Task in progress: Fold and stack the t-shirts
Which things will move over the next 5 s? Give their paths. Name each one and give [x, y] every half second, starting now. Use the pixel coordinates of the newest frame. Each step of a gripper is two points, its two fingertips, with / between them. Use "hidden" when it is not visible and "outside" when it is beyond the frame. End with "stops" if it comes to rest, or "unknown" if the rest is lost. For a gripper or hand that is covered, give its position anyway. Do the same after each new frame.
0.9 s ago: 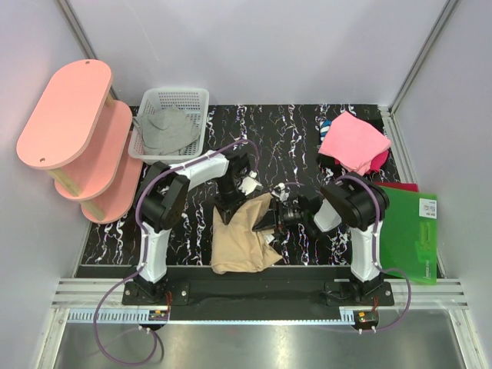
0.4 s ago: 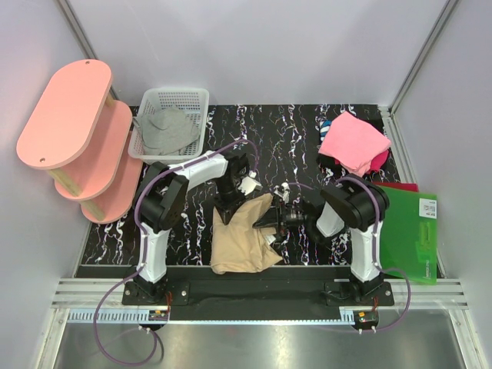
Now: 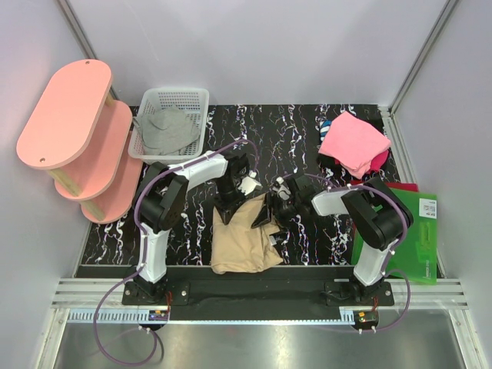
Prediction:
tan t-shirt: [242, 237] [240, 238] [244, 219] [272, 172] [316, 123] [339, 136] [344, 142] [350, 143] [350, 144] stops
robot's left gripper: [226, 222]/[227, 224] [226, 222]/[227, 224] [221, 207]/[223, 210] [178, 193]/[183, 196] [168, 205]/[172, 208] [170, 205]/[174, 207] [170, 204]/[174, 206] [168, 204]/[173, 206] [157, 165]/[164, 168] [158, 167]/[165, 169] [142, 177]/[165, 185]
robot's right gripper: [252, 227]/[262, 233] [246, 236]/[252, 240] [250, 235]/[250, 235] [270, 140]/[270, 140] [328, 108]/[328, 108] [350, 125]/[350, 125] [356, 142]/[361, 156] [375, 121]/[386, 144] [340, 134]/[350, 154] [345, 115]/[355, 135] [291, 133]/[312, 142]

